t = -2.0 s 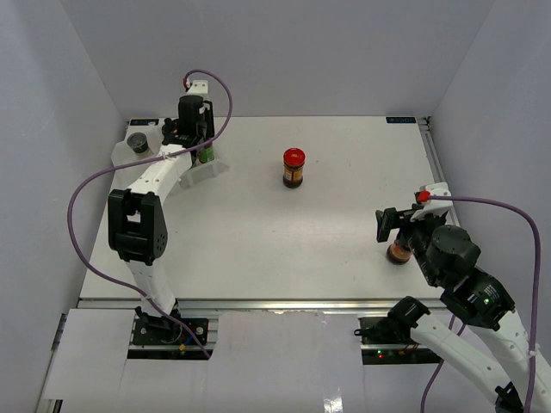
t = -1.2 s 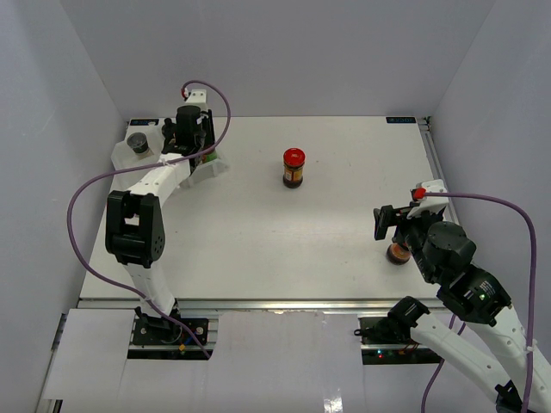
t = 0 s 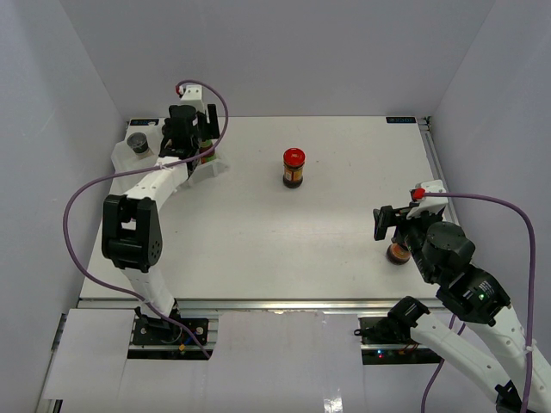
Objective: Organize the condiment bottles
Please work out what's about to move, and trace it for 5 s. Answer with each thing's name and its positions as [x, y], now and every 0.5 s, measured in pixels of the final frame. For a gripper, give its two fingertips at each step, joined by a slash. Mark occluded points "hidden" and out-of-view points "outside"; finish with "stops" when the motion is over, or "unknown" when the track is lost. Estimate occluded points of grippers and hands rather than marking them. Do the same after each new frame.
red-lidded jar: [294, 168] [294, 168] [294, 168] [294, 168] [298, 168] [297, 169] [289, 176] [241, 182] [178, 170] [149, 161] [154, 164]
robot's left gripper: [189, 122]/[212, 121] [196, 99]/[223, 101] [276, 145]/[298, 156] [286, 160]/[306, 171] [289, 161]/[307, 171] [292, 158]/[309, 168] [278, 168]/[297, 176] [231, 178]/[254, 183] [151, 163]/[176, 157] [130, 159]/[151, 148] [138, 162]/[158, 152]
robot's right gripper: [375, 209]/[409, 203] [377, 210]/[411, 205] [377, 215]/[411, 209] [380, 216]/[414, 210] [383, 215]/[417, 210] [383, 215]/[418, 210] [385, 216]/[419, 211] [383, 218]/[417, 212] [385, 217]/[418, 211] [386, 217]/[420, 211] [388, 215]/[423, 209]

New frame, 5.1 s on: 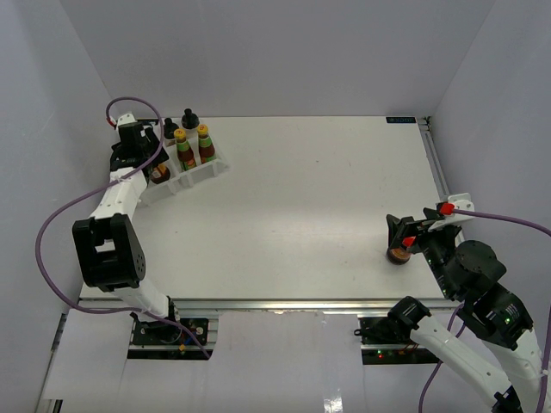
red-lidded jar: [401, 247] [401, 247] [401, 247] [401, 247] [401, 247] [401, 247] [401, 247] [400, 246] [377, 238] [310, 230] [258, 232]
robot's left gripper: [139, 164]/[159, 153] [143, 167]/[162, 158] [143, 170]/[164, 160] [134, 149]/[159, 137] [220, 182]/[244, 181] [234, 217]/[256, 220] [234, 220]/[256, 225] [233, 220]/[255, 224] [228, 217]/[252, 221] [210, 209]/[236, 211] [194, 213]/[223, 213]
robot's right gripper: [389, 214]/[424, 208] [389, 212]/[424, 206] [392, 213]/[427, 208] [387, 213]/[421, 208] [369, 225]/[402, 226] [387, 228]/[419, 239] [400, 233]/[428, 249] [390, 234]/[420, 248] [378, 228]/[402, 234] [287, 227]/[309, 220] [242, 234]/[267, 222]

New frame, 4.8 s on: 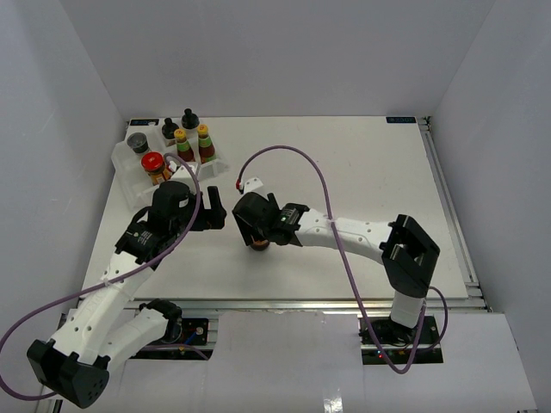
red-lidded jar: [258, 231] [256, 232] [256, 232] [256, 232] [256, 232] [256, 232] [253, 232] [236, 230] [152, 199] [121, 177] [122, 169]
robot's left gripper: [197, 211]/[225, 212] [195, 208]/[224, 208] [222, 200]/[248, 203] [241, 216]/[266, 221] [241, 224]/[267, 229] [243, 226]/[267, 230] [241, 231]/[264, 235] [229, 230]/[252, 232] [153, 202]/[175, 191] [107, 185]/[127, 169] [109, 174]/[128, 159]
robot's right gripper: [249, 231]/[270, 221] [245, 231]/[271, 219] [278, 220]/[307, 208] [328, 225]/[358, 217] [341, 227]/[371, 222] [341, 230]/[371, 224] [347, 230]/[377, 225] [351, 231]/[381, 227] [354, 232]/[384, 227] [351, 231]/[380, 223] [355, 227]/[384, 217]

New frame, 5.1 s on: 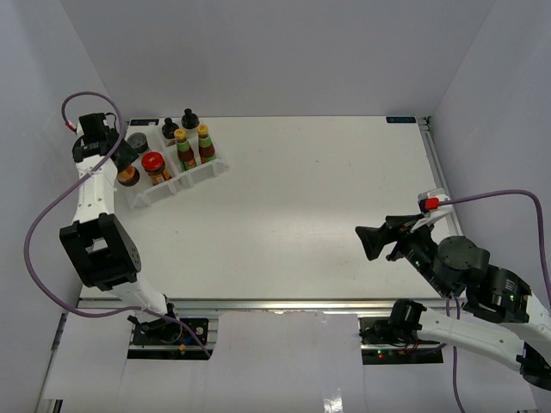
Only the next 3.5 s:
red-lidded jar: [123, 168] [127, 171] [131, 173] [136, 176] [137, 177] [136, 176] hidden [136, 176]
robot's left gripper: [111, 175]/[129, 160] [117, 177]/[134, 164] [121, 180]/[138, 166] [127, 186]/[144, 173] [116, 171]/[137, 155] [110, 154]/[133, 136] [177, 155]/[204, 147] [212, 199]/[234, 203]
robot's right gripper: [357, 226]/[386, 216] [360, 223]/[389, 213] [367, 222]/[395, 212] [370, 221]/[399, 212] [371, 220]/[401, 211] [367, 222]/[397, 213] [359, 232]/[388, 224] [358, 239]/[387, 237]

